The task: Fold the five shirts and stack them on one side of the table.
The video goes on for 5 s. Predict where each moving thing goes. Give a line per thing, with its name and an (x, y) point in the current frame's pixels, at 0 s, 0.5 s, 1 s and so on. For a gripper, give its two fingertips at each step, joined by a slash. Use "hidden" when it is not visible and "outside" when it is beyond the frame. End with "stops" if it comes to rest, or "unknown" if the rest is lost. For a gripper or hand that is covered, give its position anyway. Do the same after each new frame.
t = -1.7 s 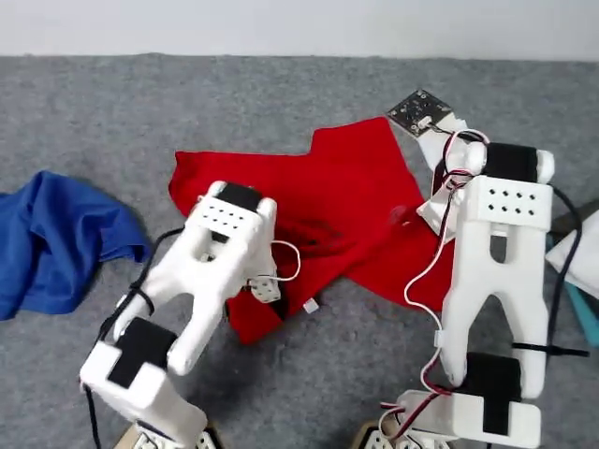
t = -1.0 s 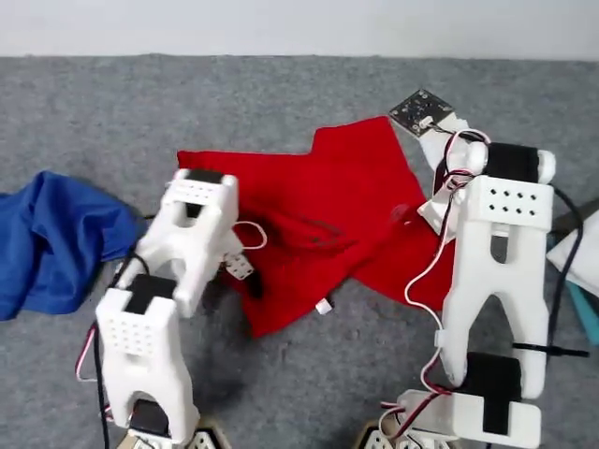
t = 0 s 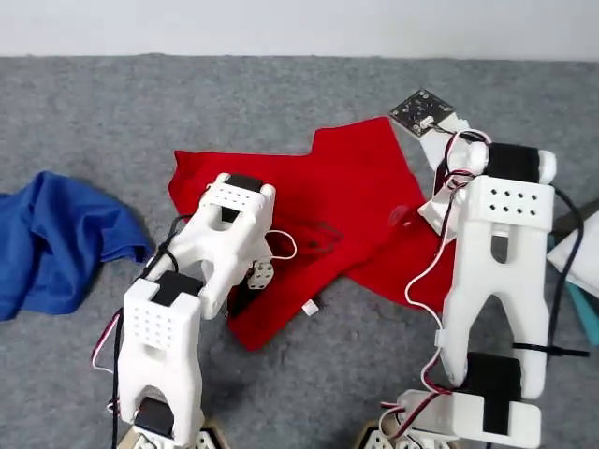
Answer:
red shirt: (320, 223) (322, 214) (324, 205) (326, 196) (324, 195) (323, 194) (323, 194) (323, 194) (321, 192) (337, 217) (368, 236)
left gripper: (231, 317)/(227, 311) (213, 276)/(208, 271) (194, 235)/(189, 231) (176, 194)/(170, 191) (206, 143)/(172, 159) (212, 126)/(158, 157) (206, 180)/(143, 213) (229, 230)/(155, 264) (230, 241)/(155, 269) (231, 245)/(154, 266) (244, 291)/(168, 294)
right gripper: (447, 245)/(463, 245) (436, 221)/(452, 221) (424, 196)/(441, 196) (412, 172)/(431, 172) (412, 177)/(432, 177) (412, 207)/(439, 204) (414, 258)/(450, 251) (406, 265)/(440, 261) (413, 251)/(425, 252) (442, 292)/(451, 293) (473, 311)/(481, 313)

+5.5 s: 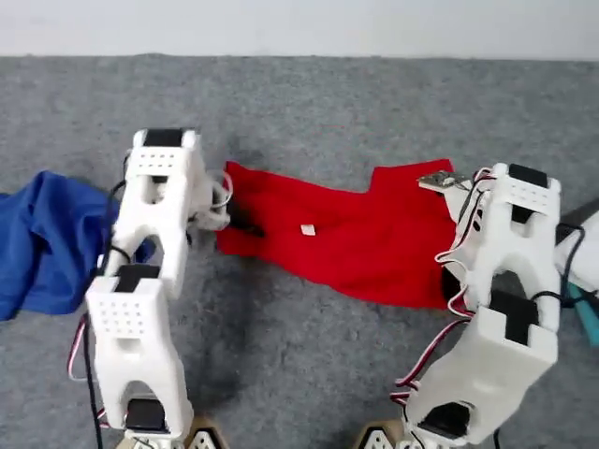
red shirt: (361, 235) (361, 235) (361, 235) (361, 235) (361, 235) (361, 235) (361, 235) (361, 235) (358, 236) (341, 244) (326, 254)
left gripper: (265, 235)/(191, 245) (275, 212)/(200, 222) (268, 234)/(194, 245) (264, 247)/(200, 248) (247, 238)/(213, 233) (236, 253)/(213, 244) (246, 262)/(211, 248) (236, 261)/(219, 253) (224, 262)/(217, 258) (192, 300)/(186, 295) (173, 316)/(161, 311)

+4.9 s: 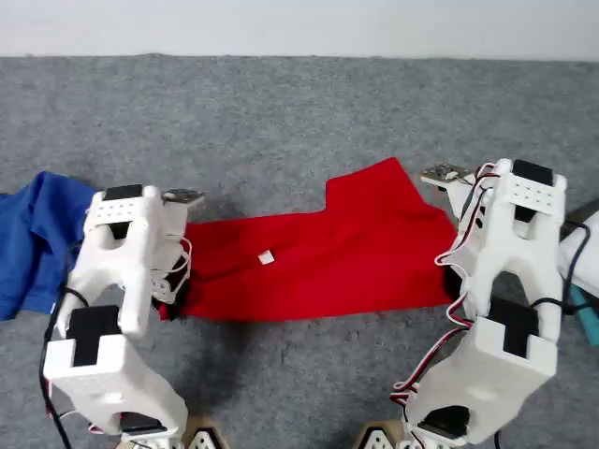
left gripper: (172, 320)/(166, 313) (178, 299)/(141, 300) (206, 282)/(169, 279) (222, 279)/(197, 272) (218, 291)/(197, 281) (222, 297)/(200, 285) (209, 284)/(200, 280) (190, 248)/(185, 245) (171, 236)/(166, 233) (168, 228)/(149, 225) (169, 219)/(133, 215)
right gripper: (452, 299)/(461, 301) (452, 299)/(461, 301) (452, 299)/(461, 301) (452, 299)/(461, 301) (452, 299)/(461, 301) (452, 299)/(461, 301) (452, 299)/(461, 301) (452, 299)/(461, 301) (451, 299)/(461, 301) (429, 279)/(445, 279) (401, 253)/(426, 251)

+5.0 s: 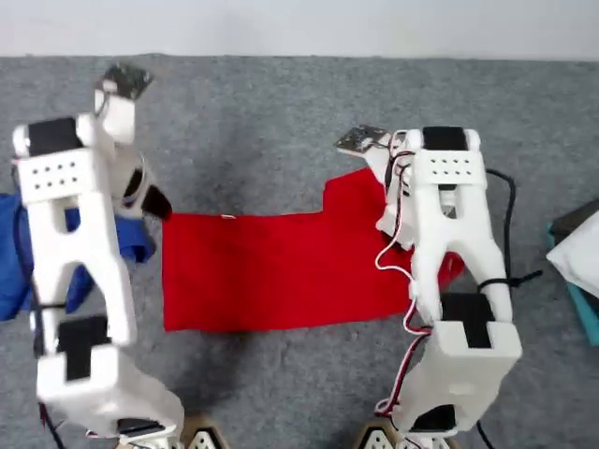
red shirt: (318, 256) (318, 256) (318, 256) (318, 256) (318, 256) (318, 256) (318, 256) (318, 256) (318, 257) (316, 262) (313, 269)
left gripper: (169, 219)/(133, 215) (176, 263)/(148, 263) (183, 307)/(164, 311) stops
right gripper: (401, 253)/(426, 251) (397, 233)/(423, 231) (394, 213)/(421, 211) (377, 218)/(407, 213) (392, 187)/(420, 185) (394, 178)/(422, 178) (401, 182)/(425, 182) (404, 184)/(419, 184) (398, 187)/(407, 187) (391, 206)/(399, 206) (386, 235)/(394, 235)

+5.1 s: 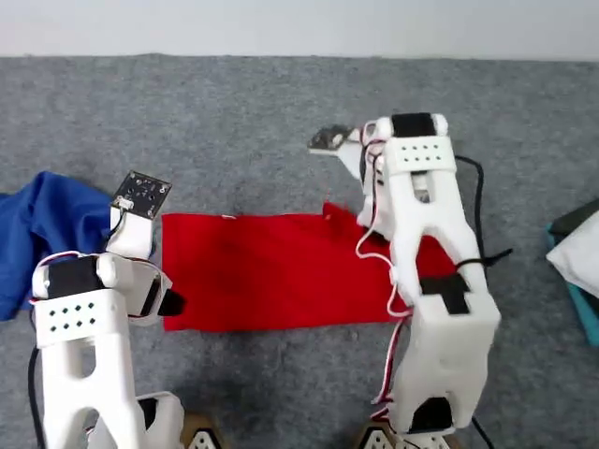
red shirt: (313, 270) (310, 273) (308, 276) (308, 277) (308, 277) (307, 276) (306, 274) (326, 272) (363, 271) (372, 274) (373, 274)
left gripper: (184, 309)/(166, 313) (182, 297)/(154, 301) (180, 286)/(143, 288) (204, 291)/(155, 278) (193, 290)/(143, 277) (184, 293)/(153, 280) (182, 290)/(170, 282) (222, 239)/(214, 235) (360, 282)/(353, 277) (426, 302)/(417, 291) (395, 246)/(370, 230)
right gripper: (385, 240)/(393, 240) (395, 257)/(410, 257) (406, 274)/(427, 274) (446, 308)/(466, 310) (484, 320)/(503, 326) (491, 321)/(510, 327) (491, 321)/(510, 327) (519, 313)/(536, 320) (566, 304)/(581, 312) (581, 311)/(595, 320) (531, 312)/(548, 319)

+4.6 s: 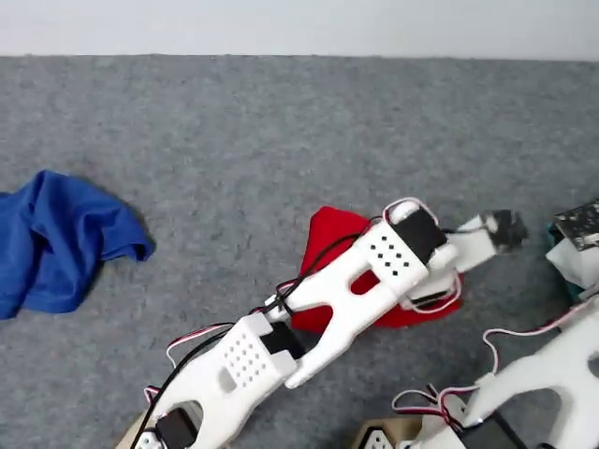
left gripper: (434, 304)/(425, 292) (386, 232)/(356, 215) (304, 247)/(270, 227) (292, 240)/(258, 224) (241, 237)/(205, 224) (224, 256)/(186, 246) (224, 256)/(186, 246) (222, 255)/(186, 245) (214, 259)/(187, 250) (211, 267)/(188, 258) (211, 268)/(188, 260)
right gripper: (582, 313)/(596, 322) (518, 311)/(536, 318) (392, 294)/(415, 290) (383, 278)/(408, 273) (387, 271)/(412, 268) (440, 301)/(459, 300) (444, 342)/(463, 342) (432, 300)/(465, 301) (416, 269)/(460, 275) (412, 266)/(456, 264) (411, 263)/(454, 258)

